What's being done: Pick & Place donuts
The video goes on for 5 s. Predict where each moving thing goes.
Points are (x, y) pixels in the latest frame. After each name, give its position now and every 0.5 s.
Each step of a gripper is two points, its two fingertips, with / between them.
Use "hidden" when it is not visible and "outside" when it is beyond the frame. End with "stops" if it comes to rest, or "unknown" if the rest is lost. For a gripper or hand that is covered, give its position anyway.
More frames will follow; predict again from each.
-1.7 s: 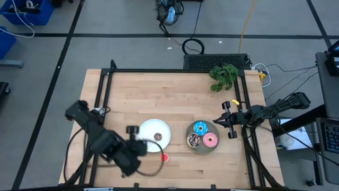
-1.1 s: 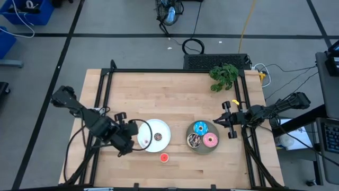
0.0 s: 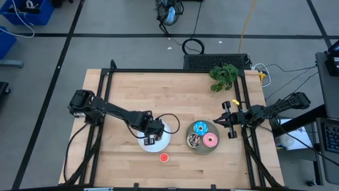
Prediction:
robot's left gripper: (153, 129)/(153, 130) (152, 129)/(152, 133) (152, 128)/(153, 135) (153, 131)/(153, 133) (153, 129)/(153, 139) (154, 127)/(154, 137) (154, 129)/(154, 140) (154, 130)/(154, 141) (158, 131)/(158, 141) (160, 131)/(161, 142) (156, 128)/(157, 139)
robot's right gripper: (214, 121)/(214, 121) (214, 121)/(214, 121) (214, 121)/(214, 121) (214, 121)/(214, 121) (214, 121)/(214, 121) (212, 122)/(212, 122) (201, 128)/(201, 128) (181, 132)/(181, 132) (169, 131)/(169, 131) (161, 131)/(161, 131) (156, 130)/(156, 130)

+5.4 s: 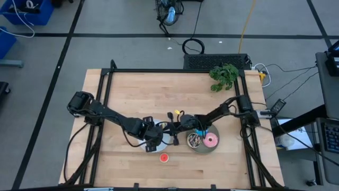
robot's left gripper: (156, 130)/(157, 140) (155, 130)/(155, 140) (150, 131)/(150, 138) (150, 130)/(150, 136) (150, 130)/(150, 136) (154, 132)/(154, 138) (156, 126)/(154, 132) (158, 126)/(155, 131) (159, 126)/(157, 130) stops
robot's right gripper: (158, 132)/(158, 132) (165, 132)/(165, 132) (166, 123)/(166, 123) (165, 125)/(165, 125) (162, 126)/(162, 126) (162, 127)/(162, 127) (163, 128)/(163, 128) (162, 129)/(162, 129) (161, 128)/(161, 128) (161, 128)/(161, 128) (162, 125)/(162, 125)

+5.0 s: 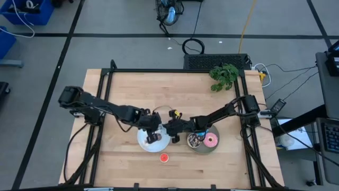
small blue donut: hidden (157, 128) (155, 131) (153, 134) (153, 134) (154, 133) (155, 132) (155, 133) (156, 134) (157, 132) (161, 128)
robot's left gripper: (158, 128)/(158, 128) (157, 130)/(157, 130) (153, 130)/(153, 131) (152, 136)/(152, 137) (152, 135)/(152, 135) (153, 134)/(153, 134) (154, 133)/(154, 134) (155, 134)/(154, 134) (153, 133)/(152, 139) (145, 137)/(144, 145) (144, 139)/(143, 145)
robot's right gripper: (162, 125)/(162, 125) (165, 122)/(165, 122) (163, 131)/(163, 131) (163, 140)/(161, 133) (160, 137)/(158, 128) (156, 135)/(153, 126) (155, 136)/(153, 129) (154, 133)/(154, 132) (156, 134)/(155, 134) (157, 132)/(157, 132) (161, 125)/(161, 125)

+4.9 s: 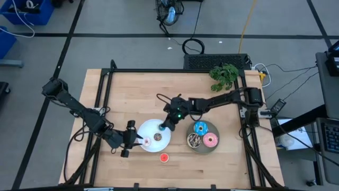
small chocolate donut: (158, 137) (158, 137) (158, 137) (159, 136) (160, 134) (161, 132) stops
robot's left gripper: (144, 139)/(143, 145) (145, 137)/(144, 142) (145, 135)/(144, 140) (145, 135)/(144, 140) (145, 135)/(144, 140) (145, 135)/(144, 141) (145, 136)/(144, 141) (148, 134)/(147, 140) (149, 132)/(149, 137) (150, 131)/(149, 136) (140, 125)/(140, 131)
robot's right gripper: (160, 126)/(160, 126) (159, 127)/(159, 127) (158, 128)/(158, 127) (157, 127)/(160, 124) (158, 124)/(160, 121) (159, 119)/(162, 116) (163, 114)/(165, 110) (165, 121)/(165, 120) (165, 123)/(165, 123) (167, 132)/(167, 132) (190, 121)/(190, 121)

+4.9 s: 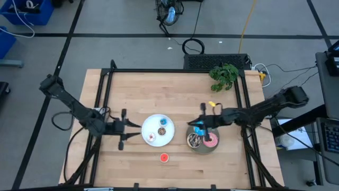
robot's left gripper: (143, 127)/(142, 133) (130, 115)/(131, 121) (134, 118)/(134, 123) (153, 135)/(153, 141) (166, 158)/(165, 165) (165, 160)/(163, 170) (165, 159)/(164, 167) (167, 158)/(165, 166) (168, 158)/(166, 165) (168, 157)/(167, 164) (168, 156)/(167, 162)
robot's right gripper: (186, 123)/(186, 123) (203, 118)/(203, 118) (206, 118)/(206, 118) stops

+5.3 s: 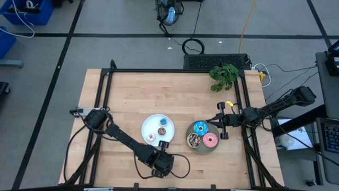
small red donut: hidden (158, 144) hidden hidden hidden (154, 127) stops
robot's left gripper: (167, 159)/(167, 159) (159, 139)/(159, 139) (155, 129)/(155, 130) (155, 127)/(155, 131) (155, 124)/(156, 131) (143, 117)/(143, 119) (132, 103)/(132, 103) (125, 98)/(125, 98) (132, 105)/(132, 105) stops
robot's right gripper: (207, 120)/(207, 120) (206, 121)/(206, 121) (206, 121)/(206, 121) (206, 121)/(206, 121) (206, 121)/(206, 121) (209, 116)/(209, 116) (213, 116)/(213, 116) (218, 109)/(218, 109) (215, 108)/(215, 108) (213, 110)/(213, 110) (213, 111)/(213, 111)

